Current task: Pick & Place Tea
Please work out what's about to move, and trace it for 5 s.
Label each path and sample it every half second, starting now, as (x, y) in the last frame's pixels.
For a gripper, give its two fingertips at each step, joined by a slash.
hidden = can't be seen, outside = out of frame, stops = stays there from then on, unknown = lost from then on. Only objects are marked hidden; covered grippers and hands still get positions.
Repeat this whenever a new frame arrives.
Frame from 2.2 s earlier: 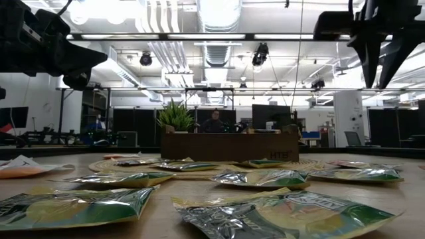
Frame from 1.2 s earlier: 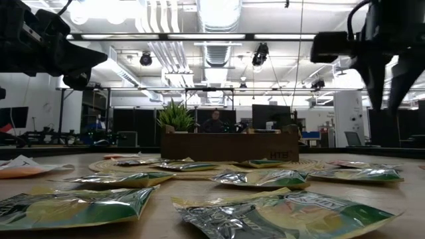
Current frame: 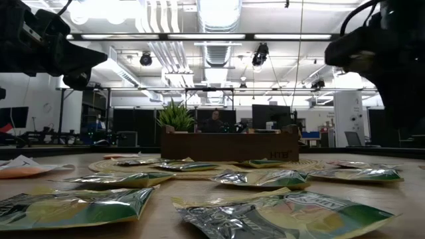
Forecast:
robot's right gripper: (400, 128)/(406, 128) (383, 120)/(383, 120) (375, 121)/(369, 121) (382, 108)/(360, 110) (375, 102)/(341, 106) (382, 103)/(344, 106) (401, 120)/(359, 121) (403, 146)/(362, 141) (417, 162)/(373, 156) (410, 168)/(368, 162) (400, 167)/(374, 163)

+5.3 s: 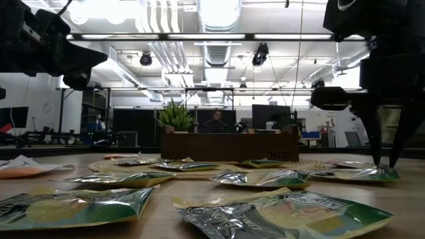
orange tea packet: (359, 165) (350, 163) (344, 153) (339, 150) (349, 161) (353, 165) (353, 165) (353, 165) (354, 165) (350, 137) (309, 97)
robot's right gripper: (390, 165)/(381, 164) (373, 160)/(373, 160) (365, 141)/(364, 141) (358, 128)/(358, 128) (365, 131)/(365, 131) (368, 132)/(368, 132) (391, 139)/(368, 138) (390, 161)/(362, 158) (382, 172)/(371, 171) (365, 141)/(365, 141) (321, 91)/(321, 91)

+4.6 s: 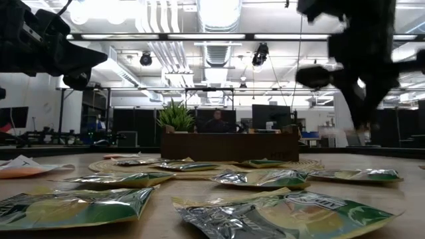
orange tea packet: (349, 130) (300, 89) (275, 85) (264, 89) (259, 103) (261, 104) (262, 85) (260, 60) (252, 45) (249, 41) (247, 39)
robot's left gripper: (106, 64)/(106, 64) (106, 64)/(106, 64) (106, 64)/(106, 64) (106, 64)/(106, 64) (106, 64)/(106, 64) (106, 64)/(106, 64) (106, 64)/(106, 64) (110, 65)/(110, 65) (111, 46)/(111, 46) (113, 8)/(113, 8) outside
robot's right gripper: (360, 130)/(360, 130) (310, 85)/(310, 85) (287, 89)/(287, 89) (275, 89)/(275, 89) (270, 109)/(270, 109) (276, 107)/(275, 107) (272, 87)/(272, 87) (273, 67)/(273, 67) (263, 51)/(263, 51) (261, 48)/(261, 48) (256, 45)/(255, 45)

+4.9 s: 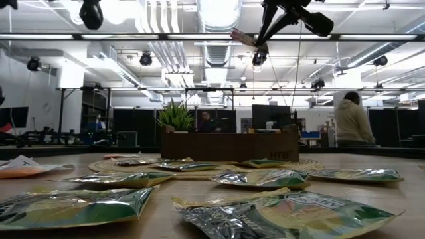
orange tea packet: (248, 40) (243, 35) (238, 31) (237, 31) (237, 31) (237, 30) (237, 28) (237, 27) hidden hidden hidden
robot's left gripper: outside outside outside (214, 20)/outside (222, 36)/(228, 17) (227, 34)/(231, 23) (229, 28)/(229, 27) (222, 20)/(222, 19) (216, 6)/(216, 5) outside outside
robot's right gripper: (258, 46)/(258, 46) (251, 42)/(251, 42) (249, 40)/(249, 40) (249, 40)/(249, 40) (249, 40)/(249, 40) (249, 40)/(249, 40) (246, 38)/(246, 38) (246, 12)/(246, 12) outside outside outside

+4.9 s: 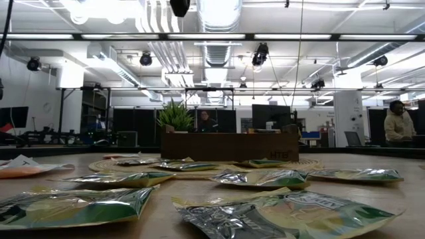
orange tea packet: hidden hidden hidden hidden hidden (259, 27) (264, 62) (268, 98) (265, 113) (266, 119) (269, 121)
robot's right gripper: outside outside outside outside outside (271, 26)/(271, 26) (276, 63)/(276, 63) (276, 90)/(276, 90) (273, 104)/(273, 104) (272, 106)/(272, 106) (281, 110)/(281, 110)

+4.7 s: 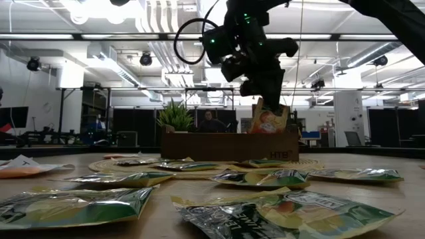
robot's right gripper: (277, 109)/(277, 109) (281, 110)/(281, 110) (283, 109)/(279, 112) (274, 101)/(268, 106) (269, 101)/(266, 105) (266, 96)/(264, 103) (263, 96)/(262, 103) (269, 104)/(268, 112) (274, 111)/(273, 119) (273, 111)/(273, 112) (277, 102)/(277, 102)

